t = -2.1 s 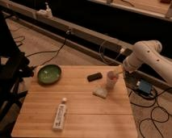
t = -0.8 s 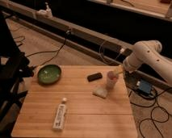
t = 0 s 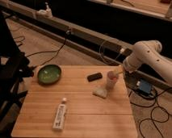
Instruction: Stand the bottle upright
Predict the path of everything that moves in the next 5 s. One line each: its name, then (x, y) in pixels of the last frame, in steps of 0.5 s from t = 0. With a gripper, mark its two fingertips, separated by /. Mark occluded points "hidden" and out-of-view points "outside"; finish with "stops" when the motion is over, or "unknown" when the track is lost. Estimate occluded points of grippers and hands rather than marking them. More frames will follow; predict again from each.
robot's right gripper: (116, 75)/(131, 71) (110, 75)/(124, 71) (89, 79)/(103, 72) (69, 86)/(82, 76) (69, 87)/(82, 77) (63, 90)/(78, 83) (60, 95)/(75, 90) (59, 95)/(75, 90) (59, 100)/(74, 95) (56, 102)/(71, 97) (59, 103)/(68, 99)

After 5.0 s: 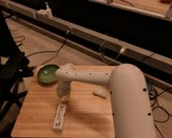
white labeled bottle: (60, 115) (64, 112) (65, 106) (63, 97) (63, 94) (63, 94) (63, 94) (63, 94) (62, 94) stops
robot's right gripper: (59, 103)/(68, 99) (62, 98)/(63, 98) (62, 87)/(63, 86) (60, 76)/(61, 76) stops

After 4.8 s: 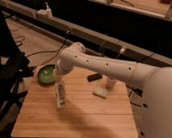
white labeled bottle: (60, 94) (63, 94) (64, 92) (63, 92) (62, 93) (63, 91) (63, 88) (63, 85) (64, 83) (65, 81) (65, 78)
robot's right gripper: (59, 76)/(60, 76) (61, 77)/(62, 76) (62, 76)/(63, 75) (60, 76)/(61, 76) (60, 76)/(61, 76) (60, 76)/(61, 76) (61, 72)/(62, 72) (62, 71)/(63, 71) (62, 70)/(63, 70) (64, 67)/(65, 67) (63, 64)/(64, 64)

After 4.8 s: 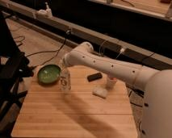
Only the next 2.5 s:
white labeled bottle: (65, 79) (65, 76) (64, 74) (66, 72) (71, 68) (72, 70)
robot's right gripper: (64, 65)/(65, 65) (62, 62)/(63, 62) (62, 60)/(63, 59) (63, 59)/(64, 59) (70, 56)/(71, 55) (70, 58)/(72, 57)

